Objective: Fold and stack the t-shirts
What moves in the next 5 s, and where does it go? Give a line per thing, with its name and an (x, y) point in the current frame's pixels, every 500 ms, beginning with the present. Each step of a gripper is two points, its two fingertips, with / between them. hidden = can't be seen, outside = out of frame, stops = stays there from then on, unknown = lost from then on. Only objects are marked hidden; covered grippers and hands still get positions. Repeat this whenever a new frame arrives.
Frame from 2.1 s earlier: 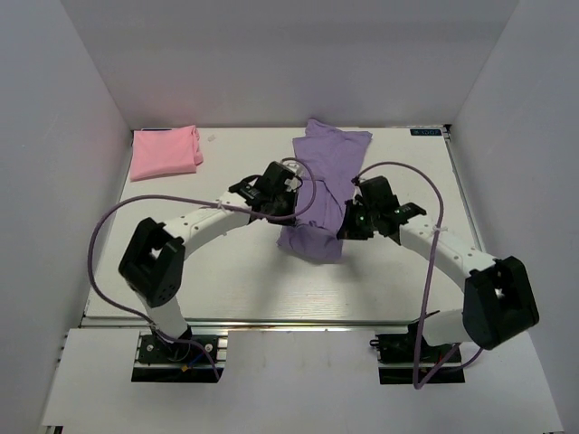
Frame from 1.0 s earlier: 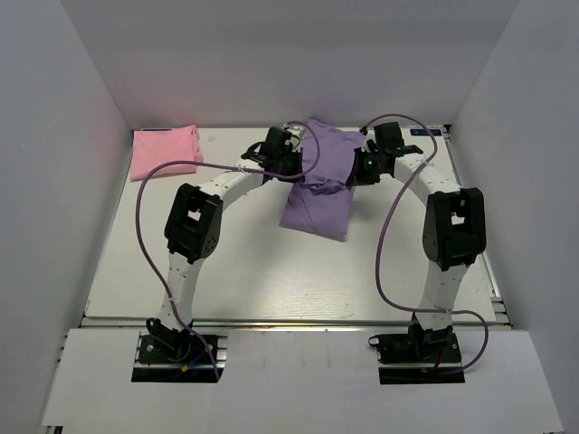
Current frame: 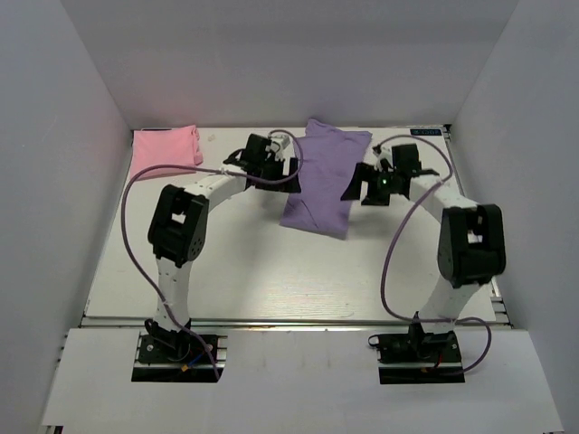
purple t-shirt: (324, 178) (324, 178) (324, 179) (323, 184) (318, 200) (316, 208) (315, 188) (314, 183) stops
robot's left gripper: (278, 188)/(300, 191) (275, 216)/(292, 219) (289, 224)/(292, 224) (286, 234)/(286, 234) (283, 251)/(283, 251) (285, 251)/(285, 251) (291, 184)/(291, 184) (285, 160)/(285, 160) (285, 152)/(285, 152) (278, 146)/(298, 144) (277, 142)/(296, 142)
robot's right gripper: (342, 198)/(361, 203) (334, 227)/(350, 231) (337, 230)/(340, 230) (341, 234)/(341, 234) (344, 256)/(344, 256) (344, 258)/(344, 258) (337, 199)/(337, 199) (342, 166)/(342, 166) (338, 163)/(338, 163) (344, 146)/(360, 152) (326, 149)/(341, 145)

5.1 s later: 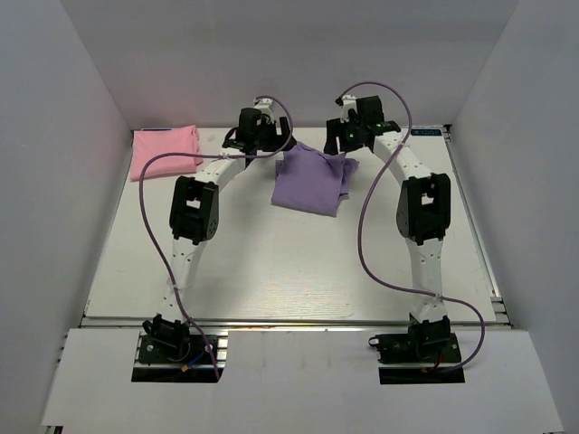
purple t-shirt: (312, 180) (312, 180) (314, 178) (323, 177) (327, 174) (327, 162) (326, 165) (326, 165) (326, 168) (327, 195) (320, 222)
robot's left gripper: (277, 143)/(296, 143) (289, 153)/(289, 153) (292, 152)/(292, 152) (297, 149)/(297, 149) (301, 144)/(301, 144) (306, 120)/(306, 120) (286, 136)/(305, 139) (287, 124)/(306, 128) (313, 171)/(327, 178) (297, 219)/(312, 227) (282, 212)/(302, 223)
robot's right gripper: (325, 151)/(341, 147) (336, 157)/(336, 157) (342, 159)/(342, 159) (357, 152)/(357, 152) (363, 149)/(363, 149) (368, 140)/(368, 140) (358, 142)/(378, 148) (351, 137)/(372, 140) (331, 156)/(350, 161) (330, 190)/(348, 196) (332, 207)/(354, 210)

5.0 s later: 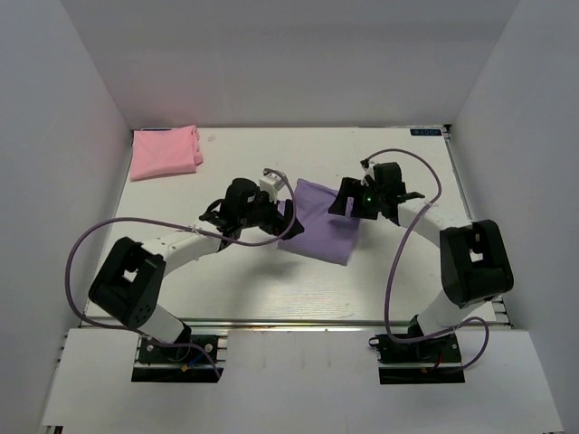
purple t-shirt: (320, 222) (320, 222) (320, 222) (320, 218) (321, 217) (321, 217) (321, 217) (330, 229) (303, 204) (232, 168) (195, 131)
robot's left gripper: (284, 218)/(303, 228) (288, 192)/(306, 199) (300, 189)/(300, 189) (300, 183)/(300, 183) (285, 177)/(308, 182) (292, 194)/(312, 200) (293, 198)/(314, 206) (317, 215)/(317, 215) (295, 184)/(295, 184) (229, 147)/(229, 147) (189, 108)/(189, 108)
robot's right gripper: (330, 210)/(351, 213) (343, 198)/(368, 200) (358, 198)/(358, 198) (365, 196)/(365, 196) (355, 192)/(378, 198) (360, 183)/(384, 190) (357, 195)/(381, 200) (358, 192)/(383, 196) (363, 191)/(388, 196) (366, 190)/(391, 195) (367, 185)/(393, 190)

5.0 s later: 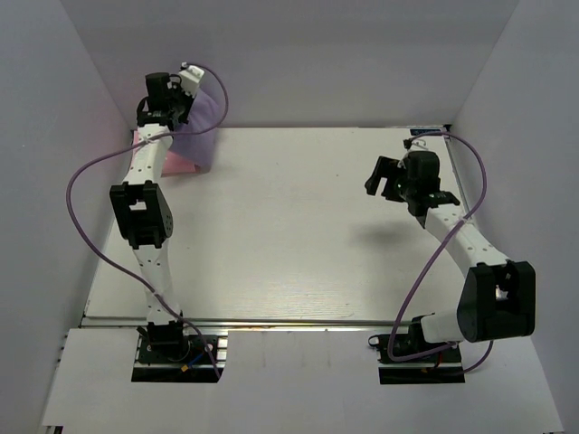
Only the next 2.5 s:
purple t-shirt: (194, 129) (178, 125) (168, 134) (161, 145) stops
robot's left gripper: (187, 107)/(187, 107) (163, 106)/(163, 106) (147, 117)/(151, 118) (127, 119)/(154, 122) (193, 151)/(218, 153) (250, 194)/(276, 201)
robot's right gripper: (367, 184)/(393, 189) (364, 178)/(389, 184) (362, 175)/(386, 182) (357, 174)/(381, 181) (360, 188)/(385, 194) (362, 220)/(386, 224)

